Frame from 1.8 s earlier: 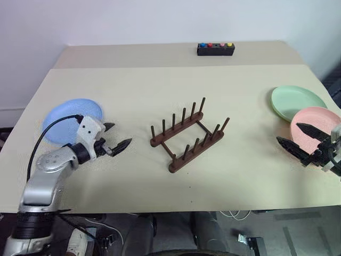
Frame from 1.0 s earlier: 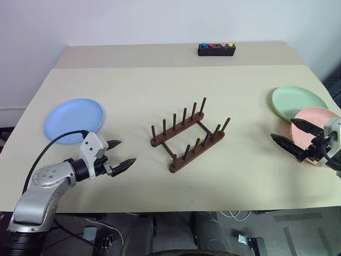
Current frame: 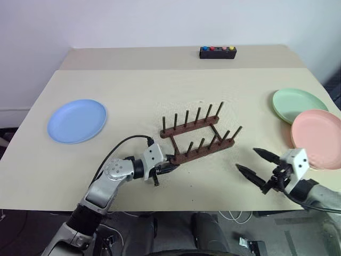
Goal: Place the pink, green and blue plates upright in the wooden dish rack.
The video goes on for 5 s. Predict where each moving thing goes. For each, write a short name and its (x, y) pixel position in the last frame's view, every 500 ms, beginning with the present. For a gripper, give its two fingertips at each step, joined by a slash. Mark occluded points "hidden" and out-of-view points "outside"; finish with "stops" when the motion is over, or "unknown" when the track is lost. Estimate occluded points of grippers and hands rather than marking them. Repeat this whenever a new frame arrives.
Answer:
wooden dish rack: (199, 136) (202, 128) (206, 125) (208, 123) (208, 123) (206, 119) (205, 112) (205, 110) stops
left gripper: (176, 157)/(180, 165) (178, 145)/(181, 154) (180, 137)/(182, 148) (172, 137)/(175, 147) (175, 147)/(176, 152) (183, 143)/(184, 145) (180, 132)/(181, 133) (179, 128)/(180, 130) (184, 135)/(185, 136) (191, 143)/(192, 144) (197, 149)/(198, 150)
right gripper: (235, 164)/(253, 148) (228, 161)/(245, 146) (224, 158)/(242, 144) (228, 155)/(241, 145) (233, 149)/(238, 145) (231, 137)/(233, 136) (227, 129)/(229, 128) (226, 127)/(228, 127) (244, 134)/(254, 129) (266, 141)/(288, 133) (284, 147)/(310, 138)

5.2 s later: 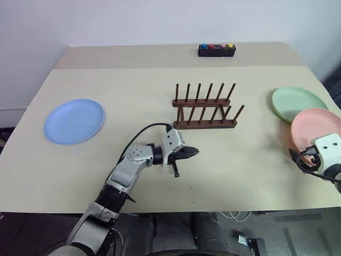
pink plate: (320, 138) (322, 139) (324, 115) (293, 93) (261, 72) (242, 65) (242, 74) (241, 80) (240, 86) (239, 89) (239, 89)
green plate: (299, 106) (306, 103) (298, 107) (299, 106) (300, 106) (300, 106) (300, 106) (300, 106) (299, 106) (299, 105) (303, 106)
left gripper: (199, 150)/(199, 151) (196, 151)/(197, 153) (197, 150)/(198, 151) (196, 148)/(197, 149) (196, 145)/(196, 147) (195, 144)/(195, 146) (194, 145)/(195, 146) (196, 146)/(197, 148) (197, 148)/(198, 150) (198, 148)/(199, 150) (195, 149)/(196, 151)
right gripper: (289, 149)/(312, 141) (299, 149)/(303, 146) (304, 137)/(307, 133) (280, 109)/(284, 107) (257, 82)/(260, 80) (242, 68)/(245, 68) (241, 72)/(245, 72) (257, 92)/(269, 88) (272, 112)/(293, 103) (278, 129)/(297, 119) (289, 121)/(293, 118)

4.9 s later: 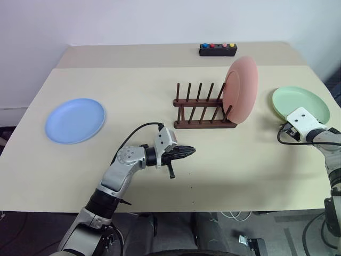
green plate: (301, 107) (312, 105) (320, 18) (227, 33) (207, 53) (211, 68) (212, 81) (212, 85) stops
left gripper: (196, 149)/(196, 150) (194, 149)/(195, 151) (195, 150)/(195, 152) (194, 150)/(194, 152) (189, 149)/(190, 151) (184, 148)/(185, 149) (184, 147)/(184, 149) (184, 147)/(184, 149) (175, 138)/(178, 143) (105, 104)/(125, 107) (45, 110)/(67, 108)
right gripper: (288, 121)/(293, 117) (291, 124)/(295, 121) (284, 41)/(291, 37) (216, 65)/(220, 63) (203, 80)/(207, 78) (208, 85)/(212, 83) (205, 89)/(216, 81) (207, 93)/(223, 78) (204, 89)/(221, 61) (176, 114)/(184, 83) (164, 124)/(169, 95)

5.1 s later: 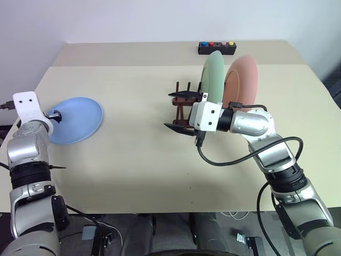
blue plate: (73, 121) (77, 114) (104, 63) (154, 39) (179, 38) (180, 39) (175, 25) (166, 33) (176, 60) (180, 70) (181, 80)
left gripper: (35, 114)/(56, 111) (48, 118)/(52, 119) (68, 66)/(71, 64) (111, 31)/(114, 29) (127, 22)/(134, 19) (96, 22)/(122, 12) (74, 78)/(101, 77) (140, 123)/(157, 138) (148, 127)/(163, 144) (151, 129)/(166, 146) (151, 129)/(166, 146)
right gripper: (164, 124)/(168, 95) (166, 125)/(170, 97) (167, 121)/(173, 93) (169, 97)/(175, 69) (172, 89)/(173, 76) (173, 87)/(172, 82) (163, 70)/(164, 66) (159, 55)/(163, 52) (172, 63)/(175, 62) (176, 68)/(179, 68) (171, 70)/(182, 66)

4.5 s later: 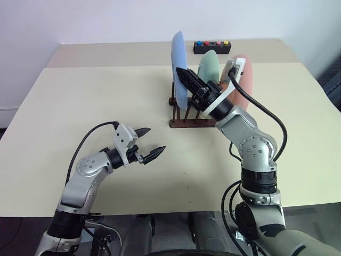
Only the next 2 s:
blue plate: (180, 70) (181, 80) (182, 89) (183, 89) (186, 89)
right gripper: (176, 68)/(179, 68) (171, 70)/(182, 66) (167, 72)/(186, 65) (179, 68)/(202, 48) (208, 86)/(233, 59)

